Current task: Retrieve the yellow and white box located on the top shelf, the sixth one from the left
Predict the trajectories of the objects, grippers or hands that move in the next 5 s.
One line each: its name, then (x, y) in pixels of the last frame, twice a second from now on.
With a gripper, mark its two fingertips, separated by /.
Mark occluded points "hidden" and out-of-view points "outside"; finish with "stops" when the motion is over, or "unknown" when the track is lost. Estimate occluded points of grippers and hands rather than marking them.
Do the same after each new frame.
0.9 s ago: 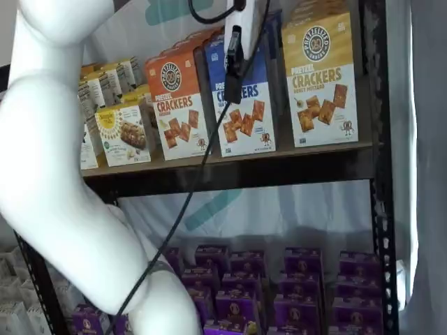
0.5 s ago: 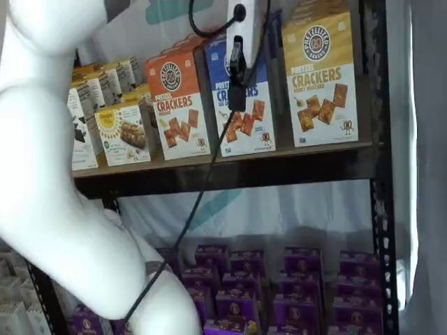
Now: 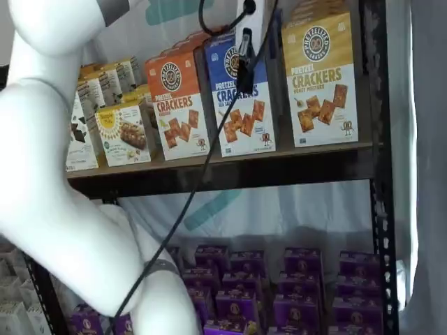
gripper: (245, 89)/(256, 57) (261, 62)/(272, 23) (282, 49)/(288, 9) (288, 45)/(292, 10) (294, 41)/(297, 10) (299, 40)/(301, 13) (304, 38)/(305, 14) (309, 44)/(308, 21) (308, 46)/(308, 26) (307, 45)/(308, 29) (305, 46)/(307, 30)

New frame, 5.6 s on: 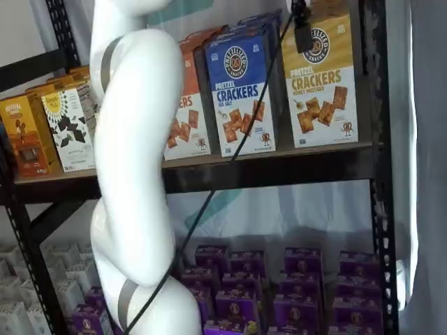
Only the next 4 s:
yellow and white pretzel crackers box: (321, 84) (321, 84) (321, 84) (320, 83) (319, 82) (311, 83) (295, 91) (278, 99) (265, 105)
gripper: (305, 48)/(306, 34) (305, 48)/(307, 34) (306, 47)/(307, 33) (306, 46)/(307, 34) (307, 42)/(308, 30) (299, 42)/(301, 31) (295, 45)/(298, 31) (277, 51)/(281, 37) (243, 68)/(250, 54)

